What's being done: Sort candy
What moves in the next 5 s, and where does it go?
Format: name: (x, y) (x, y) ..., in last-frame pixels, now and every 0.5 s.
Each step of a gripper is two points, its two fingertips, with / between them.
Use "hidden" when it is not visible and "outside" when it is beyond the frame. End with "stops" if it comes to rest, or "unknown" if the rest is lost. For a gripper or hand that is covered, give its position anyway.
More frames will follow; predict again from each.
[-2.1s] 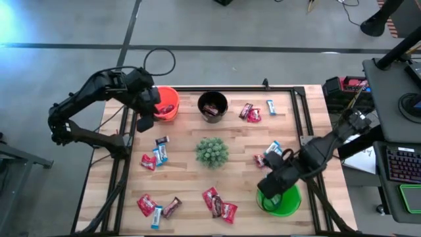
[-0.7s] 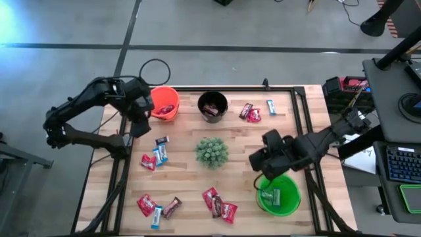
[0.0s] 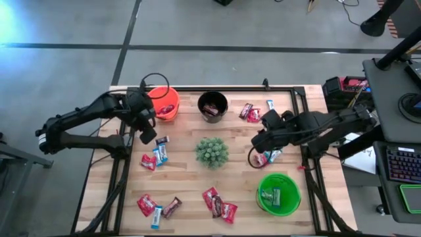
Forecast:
robot's left gripper: (150, 129)/(154, 135) (153, 135)/(157, 141) (154, 137)/(157, 143) (156, 142)/(160, 147) (158, 148)/(164, 152) (158, 150)/(165, 152) (159, 154)/(166, 157) (160, 155)/(168, 156) (163, 158)/(165, 158) (168, 162)/(168, 162) (182, 159)/(182, 159)
robot's right gripper: (259, 132)/(264, 127) (261, 131)/(267, 126) (260, 131)/(266, 127) (257, 132)/(262, 128) (257, 134)/(262, 129) (258, 136)/(262, 130) (259, 141)/(263, 135) (260, 144)/(263, 138) (260, 147)/(264, 141) (260, 147)/(263, 141) (246, 146)/(249, 139)

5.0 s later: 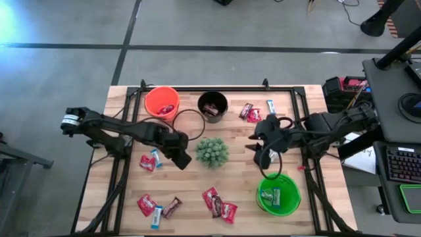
blue and white candy bar: hidden (186, 144) (193, 132) (197, 124) (200, 123) (202, 123) (203, 119) (203, 117) (202, 116) (206, 116) (223, 130)
robot's left gripper: (182, 159)/(182, 159) (183, 150)/(183, 150) (190, 138)/(190, 138) (194, 130)/(194, 130) (197, 129)/(197, 129) (198, 127)/(198, 127) (198, 125)/(198, 125) (200, 125)/(200, 125) (200, 122)/(200, 123) (195, 120)/(195, 128) (185, 115)/(185, 123)
robot's right gripper: (246, 146)/(249, 139) (234, 136)/(236, 129) (222, 128)/(223, 121) (209, 131)/(209, 124) (205, 127)/(205, 121) (203, 128)/(203, 122) (203, 128)/(202, 121) (201, 122)/(201, 118) (200, 118)/(200, 118) (208, 118)/(208, 118) (226, 116)/(226, 116)

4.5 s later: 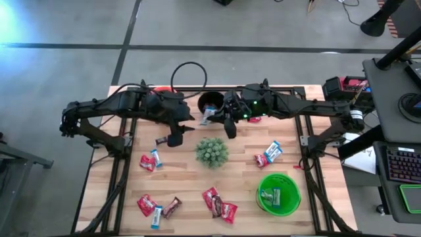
blue and white candy bar: (207, 116) (224, 131) (241, 146) (258, 166) (268, 182) (270, 189) (269, 193) hidden (274, 196) stops
robot's left gripper: (194, 120)/(194, 128) (185, 114)/(185, 122) (183, 111)/(184, 119) (181, 112)/(181, 119) (175, 115)/(176, 123) (162, 124)/(163, 131) (158, 123)/(159, 130) (157, 124)/(158, 131) (154, 124)/(155, 131) stops
robot's right gripper: (209, 118)/(209, 118) (227, 117)/(227, 117) (242, 144)/(242, 144) (262, 168)/(262, 168) (272, 188)/(272, 187) (282, 193)/(282, 193) (282, 194)/(283, 193) (279, 195)/(284, 192) (259, 185)/(263, 180) (241, 181)/(244, 177) (224, 192)/(228, 187)

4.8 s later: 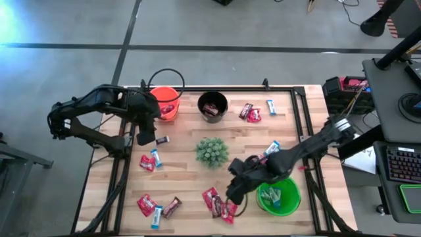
robot's right gripper: (228, 188)/(231, 183) (220, 193)/(225, 188) (208, 197)/(214, 195) (209, 198)/(215, 196) (214, 198)/(220, 194) (213, 202)/(219, 198) (215, 201)/(221, 198) (216, 200)/(222, 196) (211, 203)/(217, 199) (213, 206)/(217, 203) (216, 205)/(216, 205)

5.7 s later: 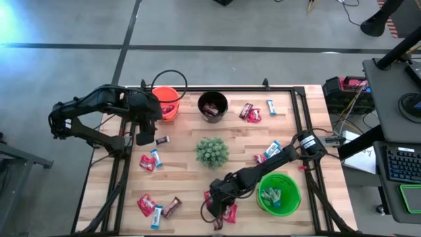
brown candy bar: (218, 219) (218, 219) (218, 219) (217, 219) (217, 218) (221, 210) (226, 186) (225, 157) (220, 126) (217, 102) (216, 96)
robot's left gripper: (156, 122)/(157, 129) (156, 122)/(157, 129) (156, 122)/(157, 129) (156, 122)/(157, 129) (157, 122)/(157, 129) (156, 122)/(157, 129) (156, 122)/(157, 129) (155, 116)/(157, 124) (151, 100)/(154, 107) (142, 85)/(146, 92) (141, 82)/(146, 88)
robot's right gripper: (217, 211)/(220, 208) (217, 212)/(221, 207) (217, 211)/(222, 206) (214, 215)/(218, 210) (216, 212)/(216, 212) (221, 204)/(221, 204) (228, 180)/(228, 180) (227, 152)/(227, 152) (222, 121)/(222, 121) (223, 92)/(223, 92) (219, 91)/(219, 91)

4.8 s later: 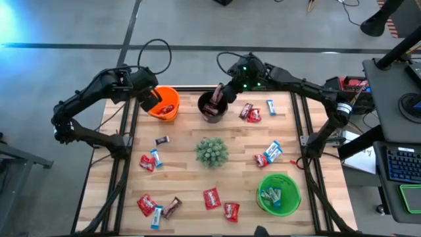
brown candy bar: (217, 94) (214, 99) (216, 105) stops
robot's right gripper: (222, 89)/(222, 89) (218, 93)/(218, 92) (217, 93)/(219, 91) (216, 90)/(218, 88) (217, 86)/(219, 84) (235, 83)/(241, 79) (238, 92)/(245, 90) (246, 101)/(253, 98) (249, 106)/(256, 106) (244, 104)/(251, 106) (243, 105)/(250, 107)

